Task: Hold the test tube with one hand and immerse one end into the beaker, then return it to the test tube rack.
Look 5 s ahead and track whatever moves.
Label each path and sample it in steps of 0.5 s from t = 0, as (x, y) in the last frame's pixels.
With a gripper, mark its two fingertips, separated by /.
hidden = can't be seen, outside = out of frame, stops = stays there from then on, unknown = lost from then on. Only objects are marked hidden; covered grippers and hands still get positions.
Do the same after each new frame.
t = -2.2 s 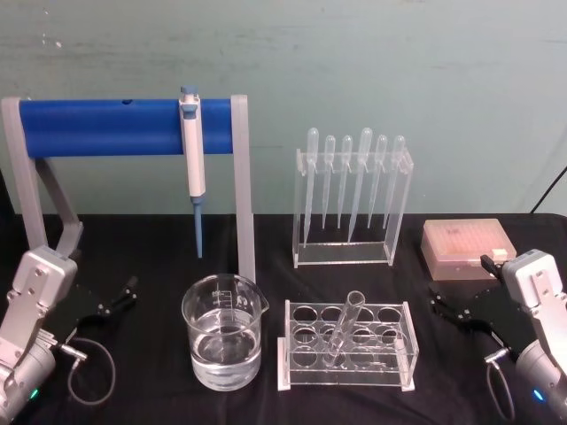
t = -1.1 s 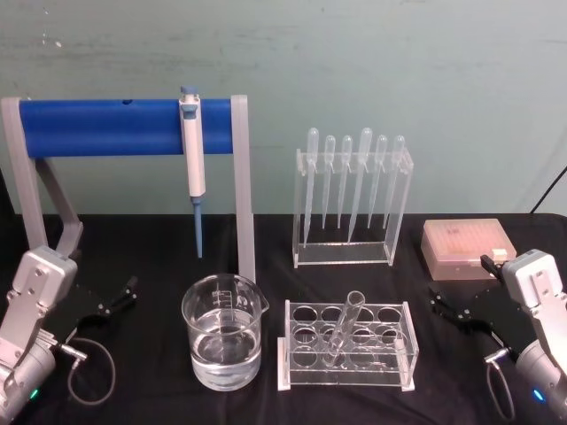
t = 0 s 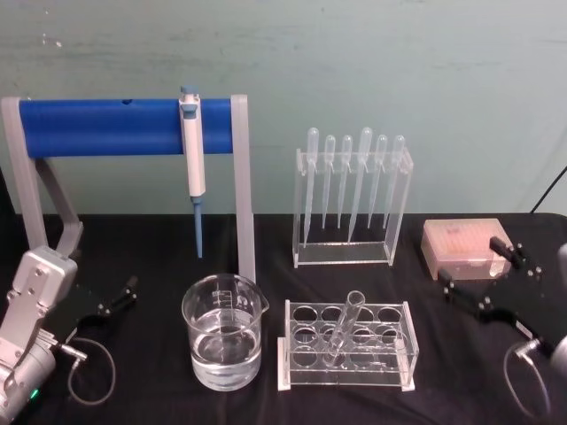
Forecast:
glass test tube: (343, 328) (343, 328) (343, 328) (343, 328) (343, 328) (343, 328) (343, 328) (344, 328) (347, 316) (348, 294) (342, 276)
robot's right gripper: (442, 276)/(492, 245) (410, 368)/(439, 312) (371, 367)/(394, 303) (340, 345)/(362, 285) (330, 337)/(352, 281) (325, 335)/(348, 279) (328, 325)/(344, 287) (336, 312)/(341, 299) (337, 304)/(342, 290) (341, 267)/(346, 254) (336, 248)/(342, 235)

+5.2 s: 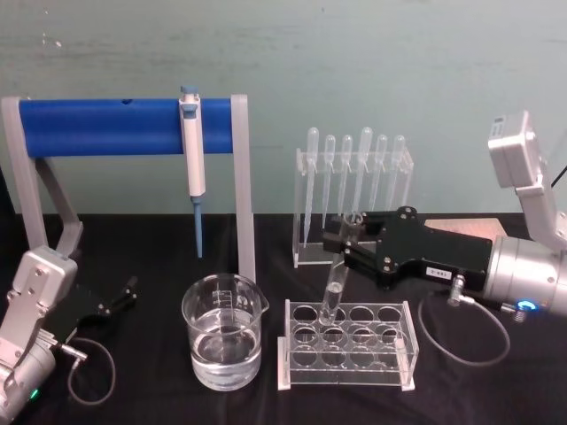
glass test tube: (340, 268) (306, 249) (272, 230) (247, 239) (238, 266) (234, 288) (234, 298) (234, 300) stops
robot's right gripper: (328, 241)/(334, 228) (295, 213)/(301, 200) (257, 199)/(263, 186) (229, 206)/(235, 193) (222, 239)/(227, 227) (219, 268)/(224, 255) (220, 279)/(225, 267) (218, 281)/(223, 269) stops

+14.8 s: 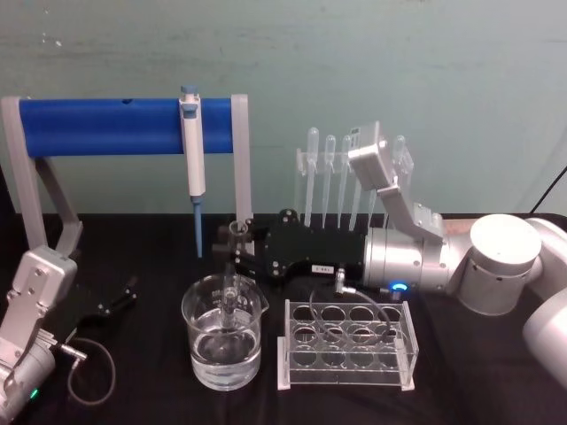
glass test tube: (233, 275) (251, 247) (303, 244) (332, 263) (349, 285) (349, 297) (347, 305) (345, 313) (344, 319) (344, 324) (347, 326)
robot's right gripper: (218, 251)/(222, 238) (235, 222)/(239, 208) (294, 212)/(299, 198) (332, 244)/(336, 230) (339, 260)/(344, 247) (339, 274)/(344, 261) (336, 282)/(341, 269) (334, 292)/(339, 279) (334, 301)/(338, 287) (333, 305)/(338, 292) (333, 306)/(338, 291)

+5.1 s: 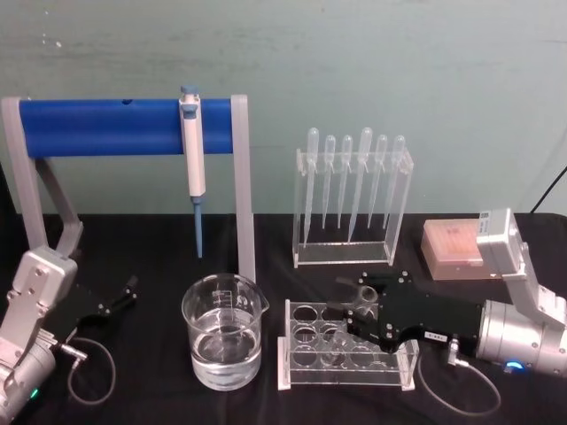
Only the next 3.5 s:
robot's right gripper: (331, 308)/(338, 289) (326, 321)/(342, 276) (330, 314)/(352, 257) (359, 265)/(395, 217) (405, 247)/(455, 227) (401, 261)/(452, 244) stops

